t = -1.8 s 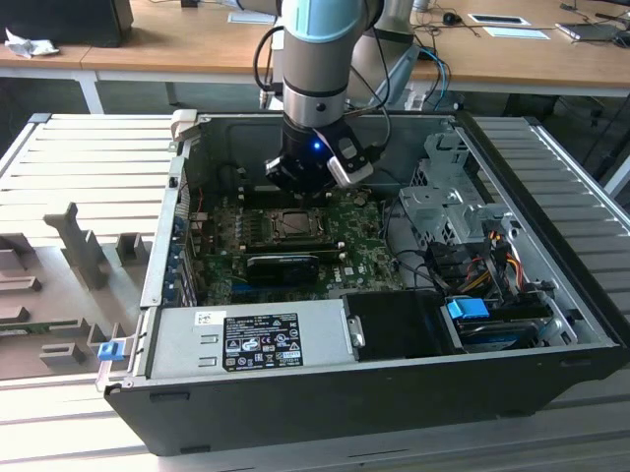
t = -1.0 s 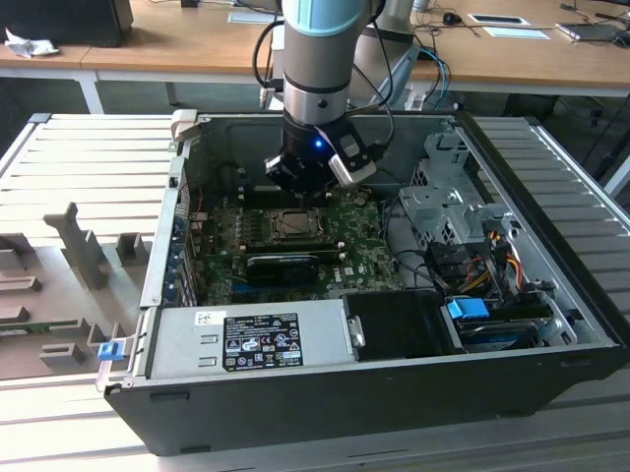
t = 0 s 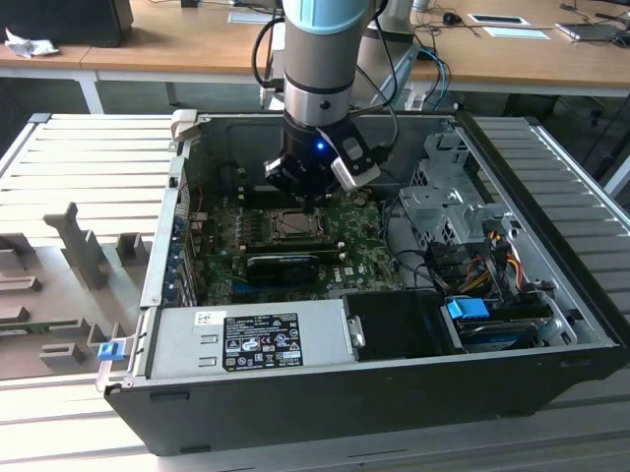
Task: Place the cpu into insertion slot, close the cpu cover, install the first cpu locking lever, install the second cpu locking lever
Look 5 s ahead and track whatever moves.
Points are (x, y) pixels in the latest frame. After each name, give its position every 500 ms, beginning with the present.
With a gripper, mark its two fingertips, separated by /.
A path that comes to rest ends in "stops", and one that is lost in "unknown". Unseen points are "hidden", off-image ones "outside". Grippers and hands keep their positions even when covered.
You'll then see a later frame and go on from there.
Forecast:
gripper: (310, 218)/(310, 218) (311, 222)/(311, 222) (311, 220)/(311, 220) (312, 219)/(311, 219) (313, 225)/(312, 225) (313, 225)/(312, 225) (314, 228)/(313, 228) (315, 232)/(314, 232) (313, 234)/(312, 234) (311, 232)/(311, 232) (301, 234)/(300, 234)

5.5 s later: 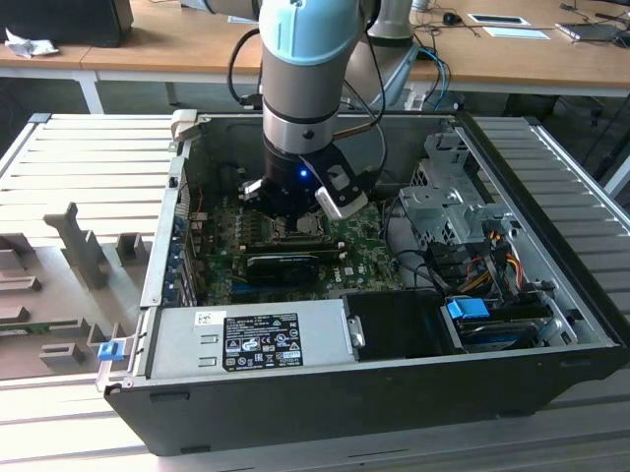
gripper: (292, 238)/(292, 238) (287, 242)/(287, 242) (286, 242)/(286, 242) (284, 242)/(284, 242) (283, 244)/(282, 244) (280, 244)/(280, 245) stops

